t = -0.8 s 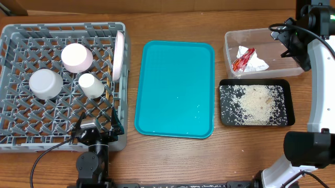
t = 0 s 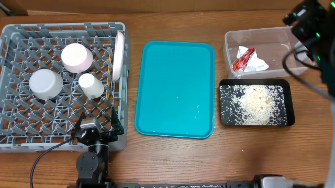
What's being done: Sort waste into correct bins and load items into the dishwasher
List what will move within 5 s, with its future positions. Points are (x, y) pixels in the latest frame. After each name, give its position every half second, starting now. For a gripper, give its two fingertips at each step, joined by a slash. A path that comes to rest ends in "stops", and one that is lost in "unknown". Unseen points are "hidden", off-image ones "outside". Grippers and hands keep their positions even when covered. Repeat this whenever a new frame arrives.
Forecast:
robot's right gripper: (301, 9)/(326, 36) (286, 44)/(308, 65) (278, 75)/(299, 92) (265, 94)/(286, 104) (260, 101)/(280, 109) (258, 100)/(278, 106) (259, 99)/(280, 103) (258, 99)/(283, 102) (254, 102)/(278, 107) stops

